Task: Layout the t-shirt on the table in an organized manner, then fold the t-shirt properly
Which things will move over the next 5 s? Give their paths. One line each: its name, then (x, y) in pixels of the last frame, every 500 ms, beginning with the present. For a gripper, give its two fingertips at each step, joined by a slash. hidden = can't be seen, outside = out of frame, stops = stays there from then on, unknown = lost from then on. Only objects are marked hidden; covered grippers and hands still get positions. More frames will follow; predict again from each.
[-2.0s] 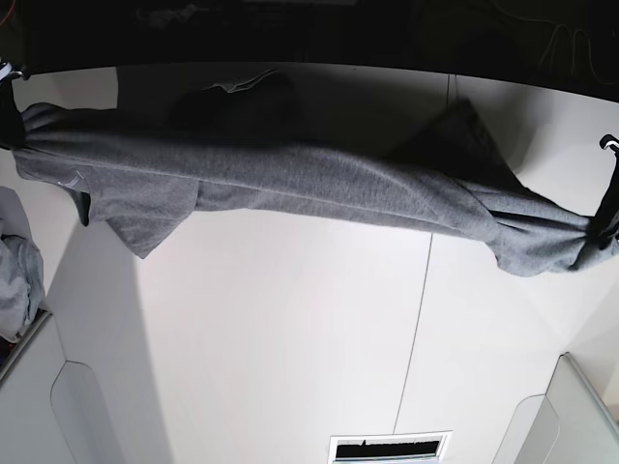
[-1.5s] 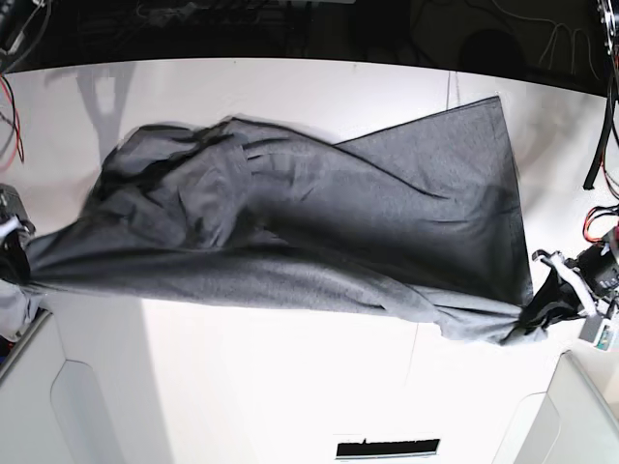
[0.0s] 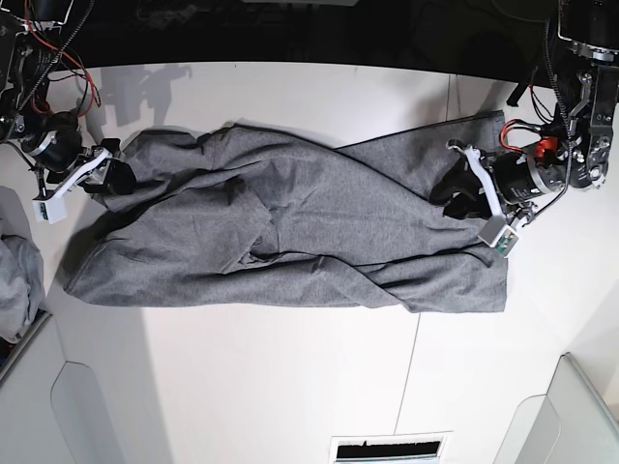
grey t-shirt: (295, 220) (295, 220) (294, 220) (293, 207) (293, 190) (293, 187) (293, 186) (293, 186) (293, 186) (284, 195) (280, 199)
robot's left gripper: (437, 215)/(420, 201) (451, 221)/(447, 218) (438, 186)/(438, 185) (437, 166)/(437, 166) (426, 126)/(425, 126) (399, 145)/(398, 145) (388, 138)/(378, 131) (371, 147)/(361, 140) (292, 128)/(283, 122) (286, 90)/(277, 84) (305, 95)/(296, 87)
robot's right gripper: (128, 195)/(104, 193) (134, 199)/(125, 198) (138, 190)/(138, 190) (143, 137)/(143, 137) (117, 101)/(117, 101) (79, 200)/(65, 201) (154, 219)/(130, 217) (173, 245)/(152, 242) (188, 245)/(187, 245) (136, 411)/(107, 410) (132, 303)/(102, 297)

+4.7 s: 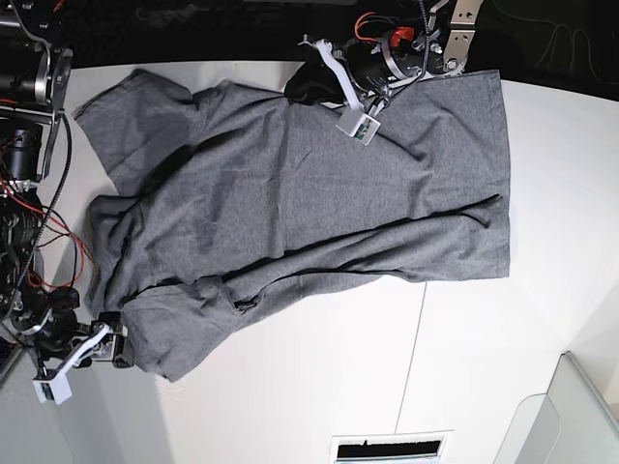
grey t-shirt: (280, 199) (280, 199) (277, 198) (271, 194) (271, 194) (271, 194) (270, 193) (269, 192) (267, 191) (264, 186) (263, 184)
robot's left gripper: (287, 91)/(278, 84) (345, 103)/(335, 95) (508, 132)/(486, 123) (489, 82)/(468, 74) (496, 90)/(475, 80) (497, 94)/(473, 85) (465, 88)/(440, 76) (471, 98)/(469, 97) (516, 127)/(514, 126) (510, 128)/(508, 126) (517, 146)/(509, 140)
robot's right gripper: (128, 377)/(91, 375) (113, 249)/(85, 244) (121, 141)/(91, 140) (89, 118)/(59, 121) (73, 134)/(43, 135) (69, 124)/(38, 125) (84, 118)/(55, 118) (85, 116)/(84, 116) (47, 124)/(46, 124) (54, 98)/(48, 97) (33, 151)/(24, 149)

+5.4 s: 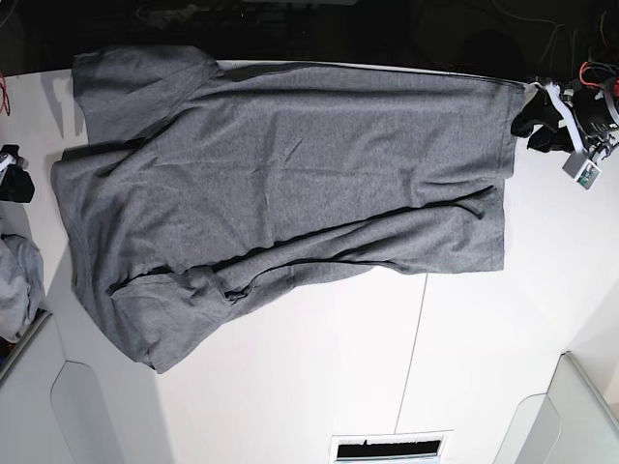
robot's left gripper: (525, 144)/(505, 129) (546, 225)/(526, 214) (513, 279)/(493, 271) (488, 278)/(467, 268) (494, 272)/(467, 260) (503, 266)/(475, 255) (503, 266)/(474, 256) (509, 275)/(480, 267) (510, 260)/(482, 253) (503, 258)/(476, 250) (489, 255)/(474, 251)
robot's right gripper: (27, 204)/(17, 202) (33, 225)/(21, 223) (58, 261)/(42, 256) (95, 288)/(78, 283) (134, 293)/(114, 288) (130, 302)/(108, 295) (121, 303)/(99, 294) (121, 310)/(106, 304) (140, 309)/(128, 305) (116, 311)/(92, 302) (122, 304)/(111, 300)

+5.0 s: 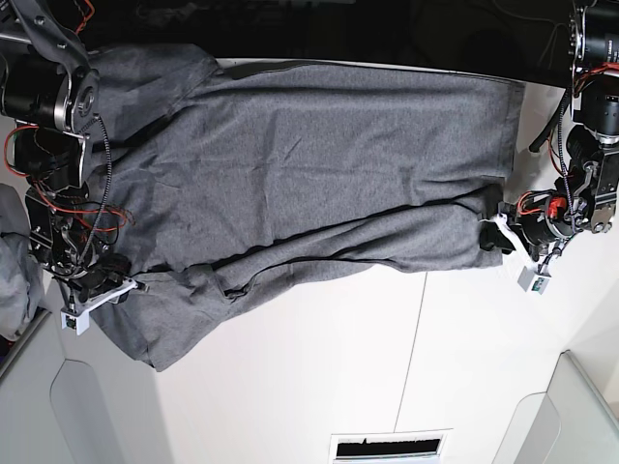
grey t-shirt: (264, 182) (264, 182) (267, 182) (310, 204) (318, 210) (314, 210) (288, 208) (264, 191) stops
robot's left gripper: (489, 255)/(474, 251) (483, 254)/(478, 253) (483, 255)/(481, 254) (522, 303)/(520, 303) (525, 273)/(511, 270) (534, 286)/(518, 279) (488, 173)/(474, 165) (426, 106)/(412, 93) (417, 123)/(403, 107) (445, 164)/(429, 147) (450, 151)/(434, 136)
robot's right gripper: (122, 304)/(111, 300) (118, 307)/(112, 305) (115, 304)/(115, 304) (229, 446)/(196, 440) (216, 354)/(195, 350) (210, 246)/(210, 246) (195, 181)/(195, 181) (142, 177)/(142, 177) (106, 189)/(106, 189) (101, 265)/(101, 265) (126, 212)/(126, 212)

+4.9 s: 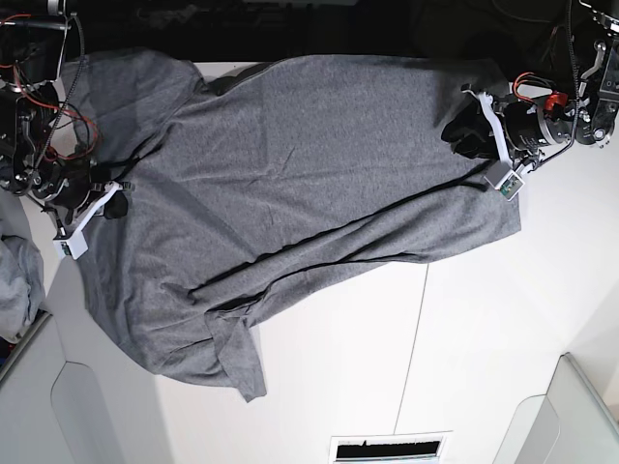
grey t-shirt: (264, 191) (264, 182) (263, 173) stops
robot's left gripper: (450, 151)/(434, 136) (450, 151)/(434, 136) (452, 154)/(437, 140) (464, 197)/(447, 182) (474, 211)/(456, 197) (426, 194)/(409, 179) (418, 196)/(400, 181) stops
robot's right gripper: (124, 221)/(124, 221) (122, 161)/(122, 161) (94, 187)/(93, 187) (109, 319)/(92, 315) (193, 306)/(172, 296) (211, 315)/(189, 305) (221, 311)/(209, 306) (241, 373)/(241, 373) (189, 314)/(171, 308) (219, 312)/(198, 305) (222, 306)/(221, 306)

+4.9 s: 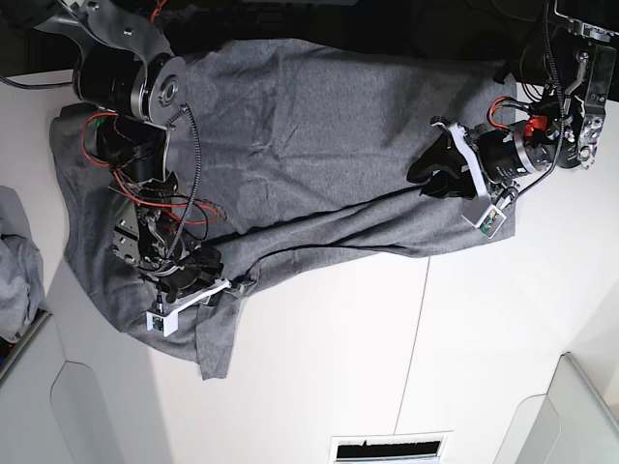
grey t-shirt: (263, 173) (264, 173) (267, 179) (267, 179) (267, 179) (267, 179) (268, 180) (268, 180) (270, 181) stops
robot's left gripper: (418, 191)/(401, 176) (417, 188)/(400, 174) (422, 180)/(405, 165) (461, 225)/(443, 209) (499, 224)/(478, 200) (486, 183)/(465, 158) (484, 195)/(463, 170) (491, 197)/(480, 185) (503, 254)/(501, 252) (513, 292)/(492, 279) (513, 294)/(492, 282)
robot's right gripper: (216, 305)/(205, 301) (247, 364)/(246, 364) (293, 396)/(255, 396) (181, 301)/(181, 301) (171, 288)/(170, 288) (171, 289)/(170, 289) (171, 286)/(170, 286) (172, 287)/(171, 287) (171, 287)/(171, 287) (174, 287)/(167, 287) (147, 332)/(142, 331)

